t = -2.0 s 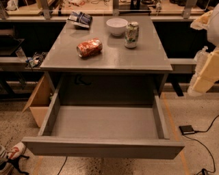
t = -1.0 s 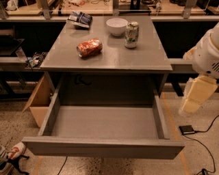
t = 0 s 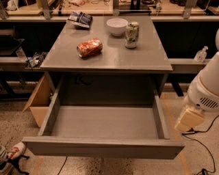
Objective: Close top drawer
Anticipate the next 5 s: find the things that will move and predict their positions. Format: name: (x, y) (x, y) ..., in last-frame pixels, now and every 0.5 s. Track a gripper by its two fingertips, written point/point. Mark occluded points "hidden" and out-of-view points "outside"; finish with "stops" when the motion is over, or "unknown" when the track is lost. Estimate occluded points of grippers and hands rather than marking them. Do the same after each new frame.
robot gripper with yellow fingers: (179, 130)/(183, 102) (180, 121)/(181, 111) (176, 123)/(175, 119) (169, 134)/(167, 129) (166, 144)/(162, 137) (167, 152)/(163, 146) (168, 159)/(163, 154) (166, 163)/(162, 158) (164, 163)/(158, 158) (161, 161)/(155, 155) (158, 159)/(152, 152)

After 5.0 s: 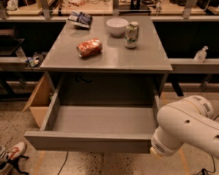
grey wooden drawer: (104, 113) (104, 109) (105, 106) (105, 102) (105, 99) (105, 95) (105, 91) (105, 87) (105, 84) (105, 82) (105, 81)
robot gripper with yellow fingers: (158, 159)/(152, 152) (152, 153)/(146, 147) (146, 147)/(140, 141) (141, 141)/(136, 136) (139, 135)/(134, 130) (138, 129)/(132, 124) (139, 121)/(133, 117) (137, 113)/(132, 109) (136, 109)/(131, 105) (135, 106)/(130, 102) (134, 104)/(129, 100)

